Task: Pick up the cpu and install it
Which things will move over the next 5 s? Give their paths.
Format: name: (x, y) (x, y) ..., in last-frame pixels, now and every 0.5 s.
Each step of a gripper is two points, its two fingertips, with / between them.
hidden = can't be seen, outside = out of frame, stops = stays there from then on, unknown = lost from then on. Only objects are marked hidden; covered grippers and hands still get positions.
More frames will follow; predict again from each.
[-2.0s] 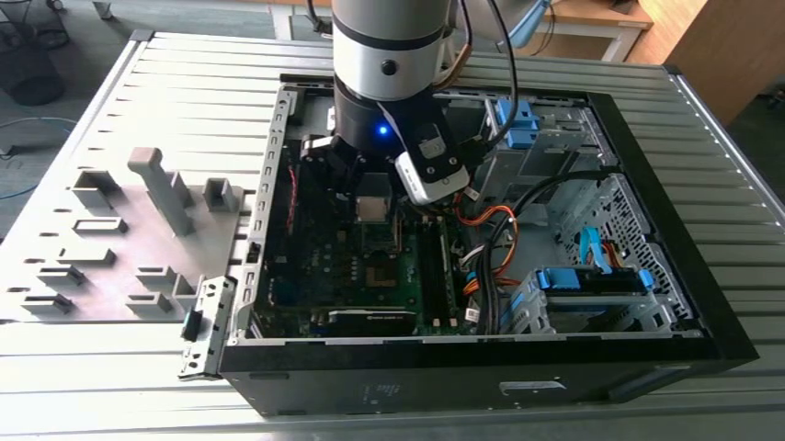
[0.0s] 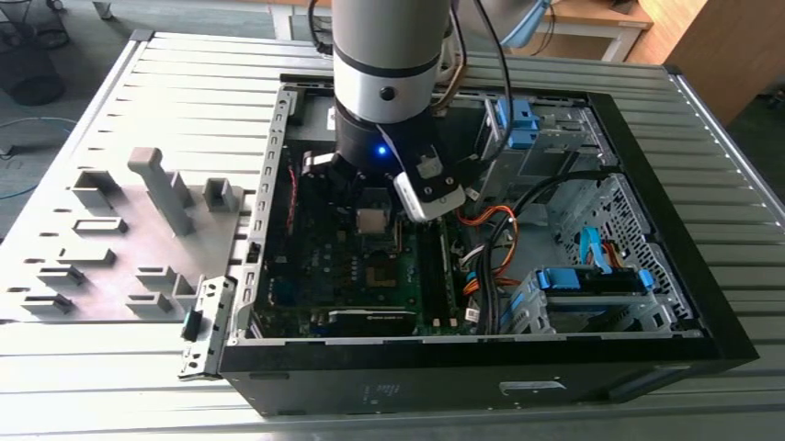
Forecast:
square silver CPU: (372, 220) (373, 227) (375, 233) (377, 238) (377, 238) (377, 238) (377, 239) (377, 239) (377, 241) stops
gripper: (393, 225)/(360, 225) (396, 230)/(363, 230) (397, 239)/(365, 239) (397, 240)/(365, 241) (397, 242)/(365, 242) (397, 241)/(365, 241) (397, 241)/(365, 241) (397, 241)/(365, 241) (397, 242)/(365, 243) stops

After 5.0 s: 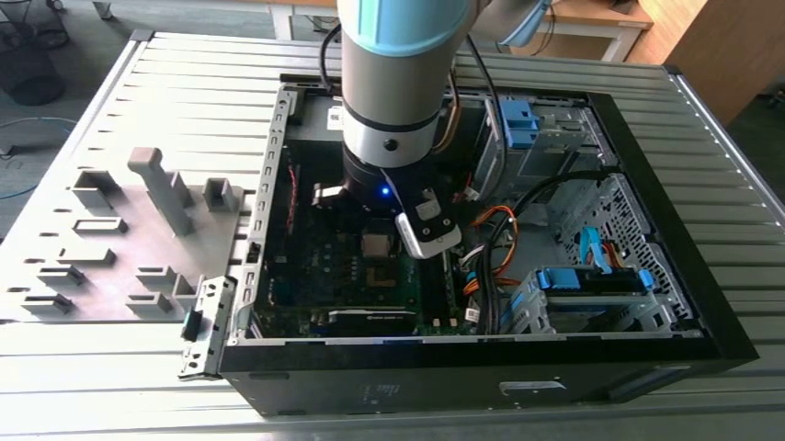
square silver CPU: (375, 246) (375, 248) (375, 251) (375, 254) (375, 254) (375, 254) (376, 257) (376, 260) stops
gripper: (396, 249)/(365, 248) (396, 251)/(365, 251) (396, 256)/(365, 255) (396, 257)/(365, 256) (396, 257)/(365, 257) (396, 258)/(365, 257) (396, 259)/(365, 259) (396, 263)/(365, 263) (397, 266)/(367, 265) stops

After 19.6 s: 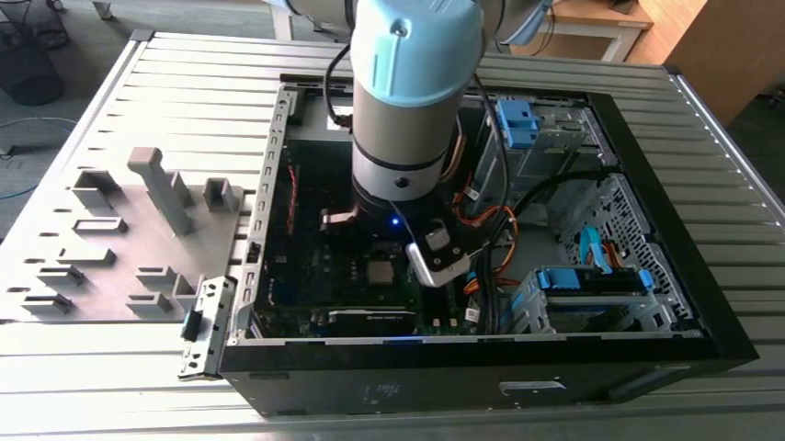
gripper: (408, 266)/(367, 267) (408, 263)/(367, 265) (408, 262)/(367, 263) (408, 262)/(367, 263) (408, 262)/(367, 263) (407, 262)/(368, 263) (398, 263)/(377, 264) (391, 264)/(385, 264) stops

